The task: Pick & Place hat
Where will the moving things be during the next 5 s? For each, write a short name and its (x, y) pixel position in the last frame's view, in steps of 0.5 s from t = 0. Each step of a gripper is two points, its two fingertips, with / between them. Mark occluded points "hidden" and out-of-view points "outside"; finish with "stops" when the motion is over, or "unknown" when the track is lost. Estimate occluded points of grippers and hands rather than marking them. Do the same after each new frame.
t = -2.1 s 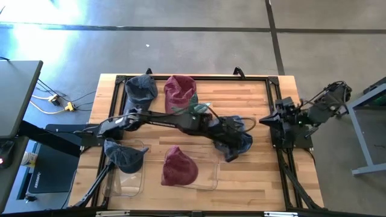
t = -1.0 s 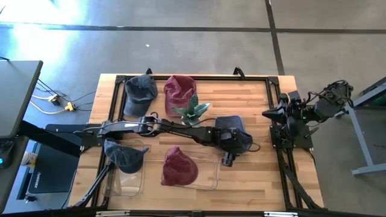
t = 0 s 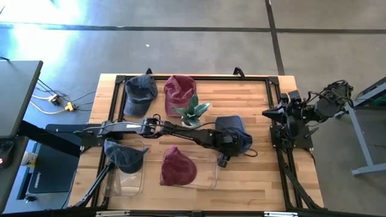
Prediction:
blue baseball cap: (233, 135) (237, 132) (237, 140) (225, 163) (212, 187) (169, 189) (140, 181) (129, 189) (129, 179) (128, 169) (128, 161)
robot's left gripper: (235, 148)/(232, 155) (234, 145)/(234, 146) (246, 134)/(246, 134) (249, 145)/(249, 145) (217, 181)/(217, 181) (168, 200)/(168, 200) (137, 191)/(137, 191) (124, 199)/(124, 199) (124, 191)/(124, 191) (123, 173)/(123, 173) (124, 166)/(124, 166)
robot's right gripper: (263, 114)/(263, 114) (263, 114)/(263, 114) (265, 109)/(265, 109) (275, 104)/(274, 104) (274, 104)/(273, 104) (273, 90)/(273, 89) stops

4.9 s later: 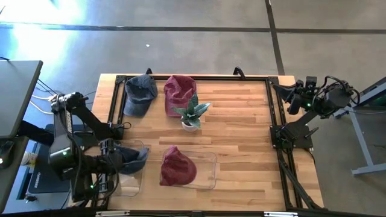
robot's left gripper: (125, 166)/(125, 166) (120, 164)/(120, 164) (121, 151)/(121, 152) (120, 143)/(122, 148) (118, 161)/(118, 162) (119, 151)/(120, 151) (120, 154)/(120, 154) (139, 138)/(139, 138) (152, 112)/(154, 114) (151, 115)/(158, 119) (165, 112)/(168, 120)
robot's right gripper: (273, 87)/(273, 87) (273, 86)/(273, 86) (271, 88)/(271, 88) (267, 92)/(267, 92) (267, 91)/(267, 91) (270, 88)/(270, 87) (267, 91)/(268, 91) (266, 92)/(266, 92) (261, 97)/(261, 97) (262, 92)/(263, 92) (269, 83)/(270, 83)

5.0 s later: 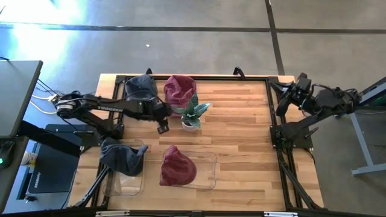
maroon baseball cap: (180, 95) (180, 95) (180, 93) (181, 94) (176, 86) (203, 68) (223, 94) (228, 103) (232, 107) (243, 106) (243, 108)
robot's left gripper: (165, 112)/(168, 120) (170, 110)/(172, 119) (171, 104)/(174, 112) (170, 102)/(170, 102) (160, 83)/(160, 83) (175, 64)/(175, 64) (202, 89)/(202, 89) (206, 95)/(206, 95) (206, 84)/(208, 89) (216, 77)/(219, 86) (229, 81)/(234, 88)
robot's right gripper: (269, 83)/(270, 83) (270, 82)/(271, 82) (272, 80)/(272, 80) (273, 79)/(273, 79) (269, 82)/(270, 81) (260, 77)/(263, 73) (229, 95)/(232, 84) (223, 90)/(225, 86) (236, 81)/(236, 81) (249, 87)/(249, 87) (255, 89)/(255, 89)

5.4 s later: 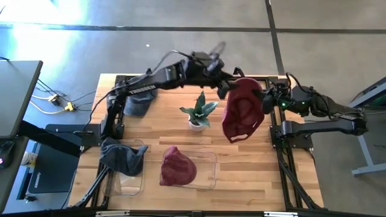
maroon baseball cap: (244, 110) (243, 107) (241, 105) (239, 99) (238, 98) (242, 99) (245, 99) (244, 99) (246, 102) (247, 100) (246, 95)
robot's left gripper: (234, 76)/(240, 85) (232, 83)/(237, 90) (235, 89)/(235, 89) (230, 82)/(230, 83) (228, 78)/(228, 78) (237, 86)/(237, 86) (238, 86)/(238, 86) (237, 83)/(237, 83) (241, 93)/(241, 93) (236, 84)/(236, 84) (237, 82)/(237, 82)
robot's right gripper: (253, 90)/(253, 90) (253, 88)/(253, 88) (253, 90)/(253, 90) (257, 96)/(260, 91) (243, 108)/(242, 107) (245, 106)/(245, 106) (244, 101)/(244, 101) (244, 107)/(244, 107) (246, 105)/(246, 105) (245, 114)/(245, 114) (244, 111)/(247, 103)

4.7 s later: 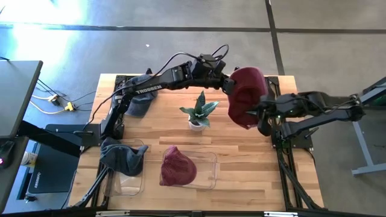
maroon baseball cap: (247, 98) (245, 94) (244, 101) (245, 106) (245, 111) (245, 113) (242, 115) (244, 116) (245, 115) (243, 115) (240, 117)
robot's left gripper: (237, 83)/(237, 83) (236, 84)/(236, 84) (239, 90)/(239, 90) (241, 101)/(241, 101) (238, 99)/(238, 99) (236, 101)/(236, 101) (235, 103)/(235, 103) (242, 105)/(242, 105) (236, 108)/(236, 108) (235, 106)/(235, 106) (232, 109)/(232, 109)
robot's right gripper: (246, 112)/(247, 110) (243, 114)/(245, 104) (241, 119)/(241, 117) (230, 123)/(230, 123) (240, 129)/(240, 127) (249, 139)/(250, 132) (239, 138)/(239, 136) (238, 138)/(238, 136) (243, 129)/(247, 124) (239, 126)/(243, 122) (234, 136)/(238, 131)

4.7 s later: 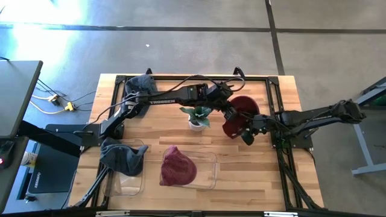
maroon baseball cap: (241, 116) (239, 118) (239, 120) (240, 119) (238, 116) (238, 113) (243, 112) (243, 114) (243, 113) (245, 109) (247, 105)
robot's left gripper: (234, 107)/(234, 107) (233, 109)/(233, 109) (233, 111)/(233, 111) (231, 105)/(231, 105) (227, 102)/(227, 102) (225, 100)/(225, 100) (235, 102)/(235, 102) (234, 111)/(234, 111) (226, 118)/(226, 118) (231, 104)/(231, 104) (225, 105)/(225, 105)
robot's right gripper: (236, 132)/(240, 127) (232, 135)/(234, 132) (236, 141)/(236, 139) (248, 143)/(247, 142) (247, 142)/(247, 142) (250, 145)/(250, 145) (250, 134)/(250, 134) (250, 130)/(255, 125) (252, 127)/(255, 120) (253, 123)/(256, 115) (260, 119)/(261, 110)

